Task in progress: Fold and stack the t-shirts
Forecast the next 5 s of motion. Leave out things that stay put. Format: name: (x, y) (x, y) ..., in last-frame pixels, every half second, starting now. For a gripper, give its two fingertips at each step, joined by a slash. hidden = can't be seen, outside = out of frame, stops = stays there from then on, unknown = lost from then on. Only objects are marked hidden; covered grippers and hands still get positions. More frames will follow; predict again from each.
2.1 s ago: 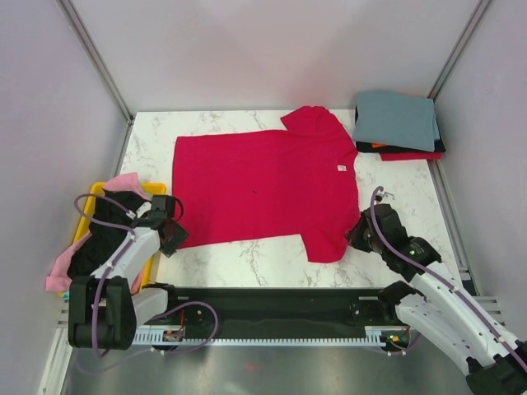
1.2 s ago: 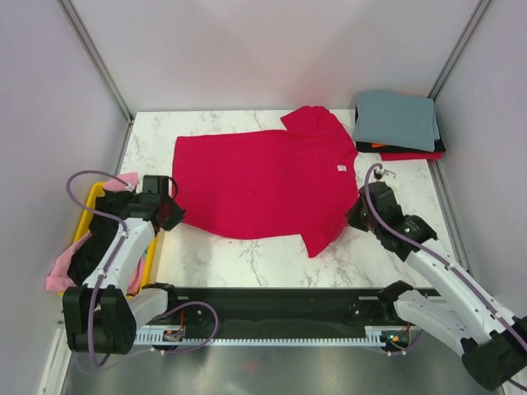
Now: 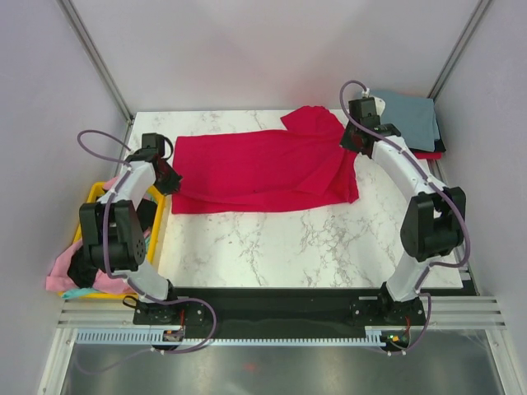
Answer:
robot's left gripper: (177, 190)/(177, 190) (178, 185)/(178, 185) (174, 188)/(174, 188) (164, 186)/(176, 176) (170, 191)/(182, 185) (171, 209)/(184, 204) (172, 208)/(185, 203) (173, 208)/(185, 204) (175, 208)/(187, 203) (179, 209)/(190, 205) (191, 219)/(201, 214)
robot's right gripper: (347, 145)/(347, 145) (340, 135)/(340, 135) (340, 134)/(340, 134) (329, 114)/(347, 121) (313, 167)/(326, 172) (309, 176)/(319, 180) (312, 176)/(317, 178) (309, 170)/(309, 170) (285, 150)/(294, 152) (328, 161)/(342, 165) (350, 198)/(357, 201)

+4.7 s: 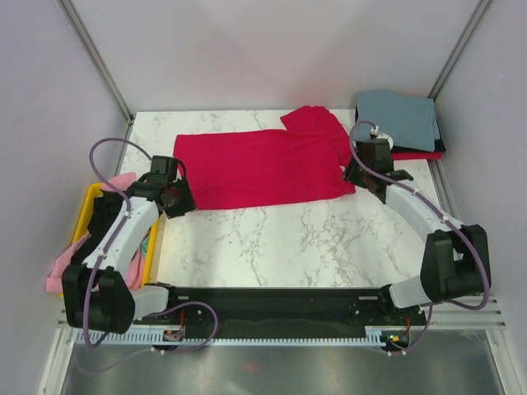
red t-shirt: (268, 165) (268, 165) (268, 165) (267, 165) (269, 165) (275, 166) (281, 176) (283, 194) (285, 203) stops
robot's left gripper: (184, 212)/(195, 208) (188, 217)/(199, 211) (180, 220)/(190, 212) (173, 218)/(185, 209) (175, 206)/(175, 206) (178, 203)/(178, 203) (176, 211)/(176, 211) (167, 228)/(176, 217) (157, 214)/(172, 202) (166, 213)/(180, 205) (169, 211)/(182, 204)
robot's right gripper: (344, 174)/(355, 178) (346, 194)/(353, 197) (348, 189)/(349, 190) (348, 189)/(348, 189) (352, 189)/(352, 189) (369, 189)/(369, 189) (368, 213)/(368, 213) (373, 223)/(381, 232) (377, 182)/(397, 200) (328, 113)/(349, 119) (326, 128)/(342, 131)

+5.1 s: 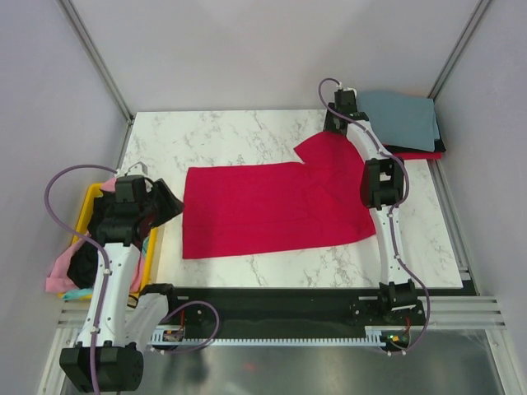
red t-shirt: (285, 203) (285, 203) (284, 205) (284, 205) (284, 205) (284, 204) (283, 206) (281, 210) (278, 215) (278, 217) (278, 219)
robot's left gripper: (169, 212)/(182, 204) (172, 210)/(184, 203) (180, 161)/(188, 157) (183, 173)/(192, 169) (188, 171)/(191, 169) (193, 167)/(193, 167) (190, 166)/(190, 166) (188, 181)/(188, 181) (181, 189)/(181, 189) (177, 199)/(177, 199) (165, 197)/(181, 188)
robot's right gripper: (328, 128)/(339, 130) (330, 132)/(330, 132) (312, 140)/(312, 140) (311, 137)/(311, 137) (310, 139)/(310, 139) (313, 138)/(313, 138) (327, 139)/(327, 139) (346, 161)/(346, 161) (360, 185)/(360, 185) (372, 196)/(372, 196) (369, 200)/(386, 213)

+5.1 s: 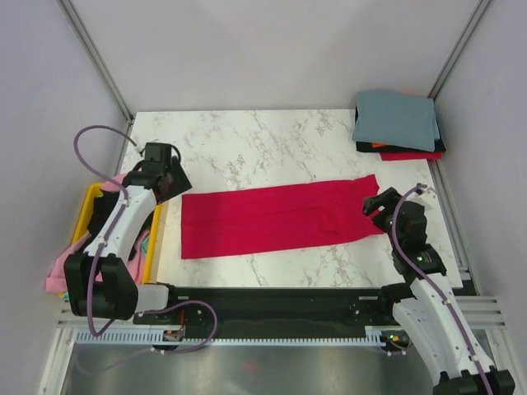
red t-shirt: (278, 219) (276, 216) (267, 201) (264, 197) (264, 200) (263, 200) (263, 200) (263, 200) (264, 200) (267, 197) (268, 178)
robot's left gripper: (171, 196)/(187, 187) (199, 215)/(214, 211) (220, 226)/(234, 223) (252, 264)/(266, 261) (257, 252)/(271, 249) (208, 257)/(222, 251) (215, 277)/(225, 273) (220, 274)/(229, 270) (225, 274)/(225, 274) (234, 271)/(234, 271) (243, 225)/(243, 225)
robot's right gripper: (364, 199)/(380, 211) (328, 195)/(344, 205) (274, 135)/(288, 142) (257, 130)/(271, 136) (259, 131)/(275, 138) (279, 155)/(301, 158) (293, 272)/(313, 270) (283, 279)/(297, 279) (293, 280)/(296, 280) (301, 278)/(301, 278) (301, 213)/(301, 213)

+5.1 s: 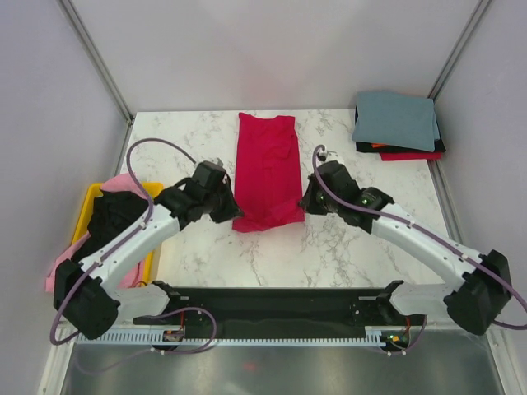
red t-shirt: (268, 174) (268, 168) (268, 165) (268, 165) (268, 165) (268, 165) (268, 165) (268, 167) (270, 188) (269, 185) (268, 180)
robot's left gripper: (242, 214)/(242, 214) (241, 173)/(241, 173) (240, 165)/(240, 165) (217, 139)/(228, 132) (220, 207)/(231, 202) (225, 205)/(235, 200) (231, 212)/(240, 208) (239, 210)/(239, 210) (240, 220)/(240, 220) (234, 192)/(234, 192) (236, 157)/(236, 157)
robot's right gripper: (301, 204)/(301, 204) (304, 174)/(304, 174) (298, 161)/(298, 161) (305, 141)/(323, 146) (296, 209)/(312, 215) (298, 210)/(300, 211) (298, 211)/(298, 211) (298, 212)/(298, 212) (312, 219)/(312, 219) (309, 188)/(309, 188) (303, 159)/(303, 159)

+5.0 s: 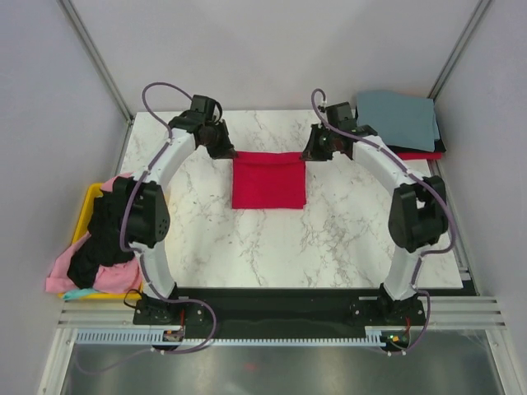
red t-shirt: (268, 180) (267, 178) (267, 177) (263, 177) (327, 144) (371, 112) (382, 108) (392, 105) (397, 111) stops
robot's left gripper: (236, 157)/(236, 157) (230, 152)/(248, 142) (208, 155)/(228, 145) (193, 212)/(216, 204) (187, 213)/(211, 207) stops
robot's right gripper: (303, 158)/(303, 158) (295, 159)/(316, 164) (284, 167)/(300, 172) (281, 169)/(281, 169) (338, 128)/(338, 128) (378, 95)/(378, 95) (396, 93)/(396, 93) (406, 89)/(406, 89) (412, 103)/(435, 107) (447, 84)/(470, 97) (320, 105)/(344, 109)

